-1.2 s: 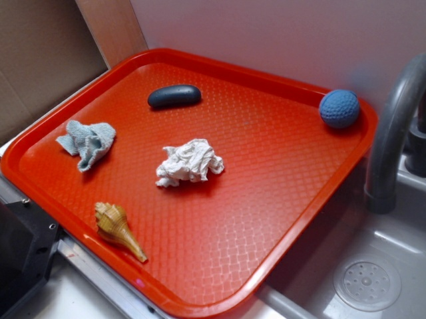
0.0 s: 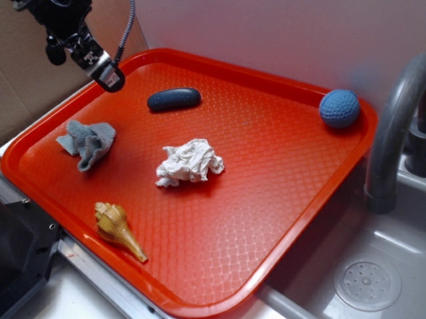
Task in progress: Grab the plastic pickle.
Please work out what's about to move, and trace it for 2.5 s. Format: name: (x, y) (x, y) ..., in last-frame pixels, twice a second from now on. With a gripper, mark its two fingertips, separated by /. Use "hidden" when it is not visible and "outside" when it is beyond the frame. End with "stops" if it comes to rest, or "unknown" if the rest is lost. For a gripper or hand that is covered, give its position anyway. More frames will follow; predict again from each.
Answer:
dark green plastic pickle: (174, 99) (174, 99) (174, 99) (177, 97) (184, 92) (186, 92)
robot's right gripper: (106, 55)/(122, 73) (107, 53)/(125, 71) (149, 80)/(161, 103) (168, 79)/(178, 108) (188, 86)/(198, 116) (193, 93)/(201, 114)

